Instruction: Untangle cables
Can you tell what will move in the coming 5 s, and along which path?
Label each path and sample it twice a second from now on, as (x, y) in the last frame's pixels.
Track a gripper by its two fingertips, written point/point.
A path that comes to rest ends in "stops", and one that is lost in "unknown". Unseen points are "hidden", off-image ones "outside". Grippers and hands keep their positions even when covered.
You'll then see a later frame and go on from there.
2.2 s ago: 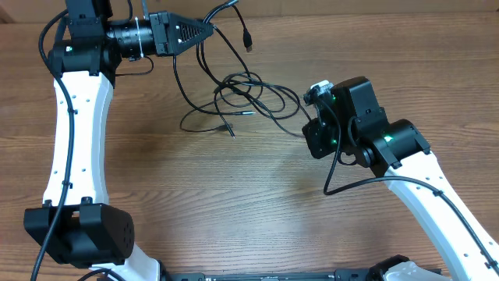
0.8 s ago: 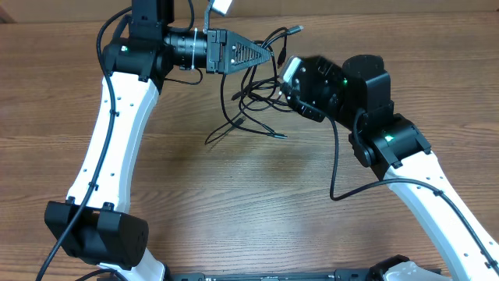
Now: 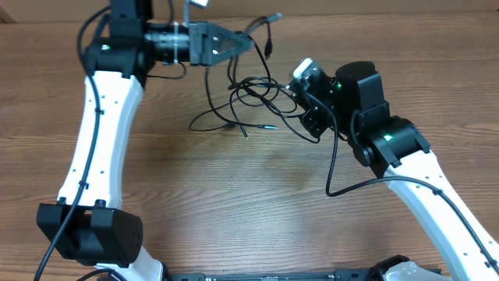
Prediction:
tangled black cables: (251, 94) (246, 84) (252, 90) (259, 96) (272, 106) (295, 121) (280, 115) (260, 108) (245, 101) (249, 102) (250, 103)
robot's left gripper: (246, 43)/(246, 43) (196, 27)/(196, 27) (187, 29)/(187, 29) (178, 49)/(178, 49) (220, 60)/(221, 59) (269, 77)/(269, 77) (234, 79)/(234, 79) (217, 67)/(217, 67) (234, 62)/(234, 62) (241, 62)/(241, 62) (242, 62)/(242, 62)
robot's right gripper: (295, 95)/(295, 95) (326, 93)/(326, 93) (360, 107)/(360, 107) (361, 109)/(361, 109) (352, 88)/(352, 88) (335, 72)/(335, 72) (355, 75)/(355, 75) (354, 110)/(376, 110) (332, 115)/(378, 111) (293, 116)/(330, 95) (277, 112)/(301, 92)

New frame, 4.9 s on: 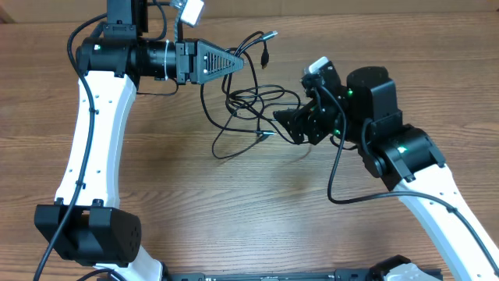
tangled black cables: (249, 103) (251, 104) (252, 104) (250, 103) (250, 105) (247, 116) (238, 117) (247, 112) (249, 108) (250, 107) (253, 106)
robot's left gripper: (242, 62)/(242, 62) (242, 62)/(242, 62) (243, 63)/(243, 63) (244, 63)/(244, 63) (244, 65)/(244, 65) (225, 81)/(226, 81) (225, 83)/(225, 83) (240, 79)/(240, 79) (244, 74)/(244, 74) (245, 72)/(245, 72) (250, 75)/(250, 75)
robot's right gripper: (277, 114)/(304, 92) (276, 104)/(294, 87) (276, 96)/(283, 88) (277, 92)/(277, 92) (278, 90)/(278, 90) (311, 73)/(311, 73) (330, 86)/(347, 75) (298, 97)/(328, 77) (288, 104)/(316, 83) (292, 102)/(311, 85) (295, 95)/(298, 92)

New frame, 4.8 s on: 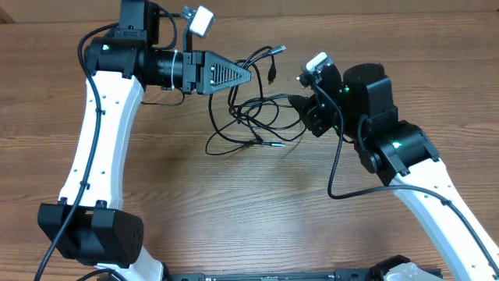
tangled black cables: (253, 107) (253, 105) (261, 107) (277, 101) (279, 99) (282, 98) (287, 95) (285, 95) (275, 94) (255, 110) (246, 125)
robot's left gripper: (250, 75)/(249, 75) (250, 75)/(250, 75) (235, 85)/(235, 85) (220, 90)/(220, 90) (206, 93)/(206, 93) (175, 96)/(175, 96) (167, 98)/(168, 98) (146, 99)/(146, 99) (123, 102)/(123, 102) (137, 94)/(137, 94) (168, 85)/(169, 85)
robot's right gripper: (292, 99)/(308, 86) (296, 92)/(296, 92) (306, 86)/(306, 86) (338, 71)/(338, 71) (351, 68)/(351, 68) (382, 65)/(382, 65) (411, 71)/(411, 71) (449, 82)/(449, 82) (440, 80)/(449, 81) (383, 84)/(412, 83) (311, 113)/(352, 99)

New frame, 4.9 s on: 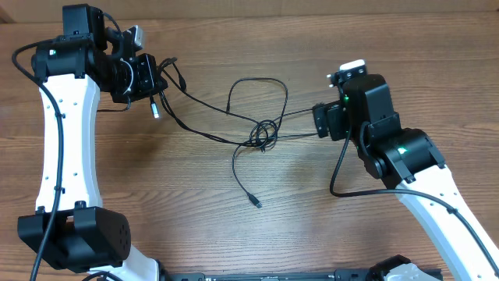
tangled black cables: (246, 125) (248, 125) (244, 119) (240, 114) (236, 109) (235, 110) (235, 110) (233, 113) (230, 126) (224, 132) (218, 130)
robot's left gripper: (166, 86)/(166, 86) (199, 85)/(199, 85) (218, 81)/(218, 81) (204, 71)/(204, 71) (204, 72)/(204, 72) (204, 72)/(204, 72) (204, 69)/(204, 69) (203, 68)/(203, 68) (203, 79)/(203, 80) (174, 100)/(206, 106) (163, 103)/(199, 106)
robot's right gripper: (318, 109)/(360, 96) (294, 123)/(331, 106) (283, 131)/(316, 113) (272, 132)/(303, 118) (271, 121)/(300, 108) (273, 130)/(298, 120) (268, 130)/(291, 120) (266, 125)/(284, 117) (261, 131)/(283, 121) stops

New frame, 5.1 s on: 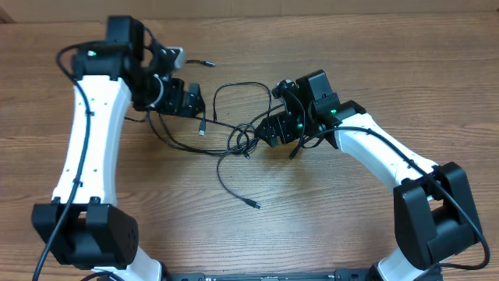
tangled black cables: (218, 130) (218, 130) (218, 130) (216, 128) (214, 127) (214, 123) (220, 119) (226, 115) (232, 111) (252, 124) (271, 137)
robot's left gripper: (169, 106)/(204, 109) (204, 127)/(236, 130) (205, 132)/(233, 133) (207, 137)/(231, 137) (217, 136)/(238, 143) (226, 144)/(227, 144) (222, 98)/(222, 98) (213, 83)/(214, 83) (231, 92)/(231, 92) (263, 104)/(263, 105) (251, 99)/(251, 100)
robot's right gripper: (259, 132)/(283, 121) (259, 132)/(283, 121) (259, 134)/(284, 123) (260, 134)/(284, 123) (260, 134)/(284, 123) (260, 134)/(283, 123) (252, 141)/(270, 132) (252, 125)/(267, 108) (256, 120)/(273, 101) (270, 107)/(285, 97) (291, 110)/(307, 105)

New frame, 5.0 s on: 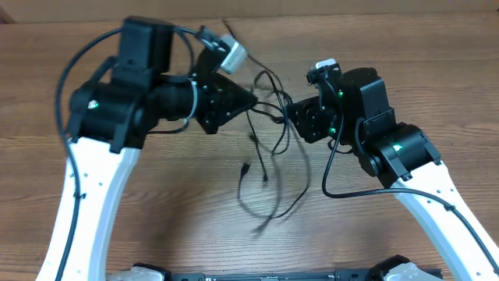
tangled black cables: (271, 137) (257, 144) (242, 152) (238, 152) (237, 151) (241, 152) (244, 153) (245, 153) (243, 153) (228, 164) (220, 170)
robot's left gripper: (251, 99)/(251, 100) (207, 95)/(207, 95) (203, 94)/(203, 94) (203, 93)/(203, 93) (204, 88)/(204, 88) (214, 85)/(214, 85) (219, 91)/(219, 91) (219, 91)/(219, 91) (219, 91)/(219, 91) (168, 92)/(209, 106) (163, 103)/(203, 106)
robot's right gripper: (291, 110)/(307, 105) (329, 107)/(346, 105) (341, 104)/(358, 105) (293, 121)/(308, 108) (267, 147)/(276, 120) (249, 152)/(256, 123) (245, 143)/(254, 121) (247, 138)/(251, 129) (247, 135)/(247, 135) (253, 128)/(256, 125) (270, 124)/(288, 117)

